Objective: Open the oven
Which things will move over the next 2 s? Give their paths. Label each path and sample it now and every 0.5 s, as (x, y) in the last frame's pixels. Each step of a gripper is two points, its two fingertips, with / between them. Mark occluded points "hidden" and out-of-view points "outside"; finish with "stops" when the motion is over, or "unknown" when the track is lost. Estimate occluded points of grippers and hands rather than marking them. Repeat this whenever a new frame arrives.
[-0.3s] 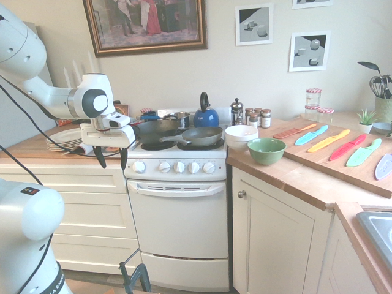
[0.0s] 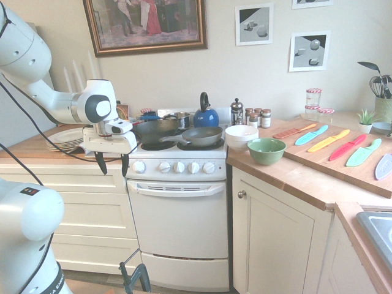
robot gripper: (105, 175)/(124, 176) (117, 200)/(133, 204) (143, 190)/(157, 192) (151, 189)/(165, 191) (156, 189)/(170, 190)

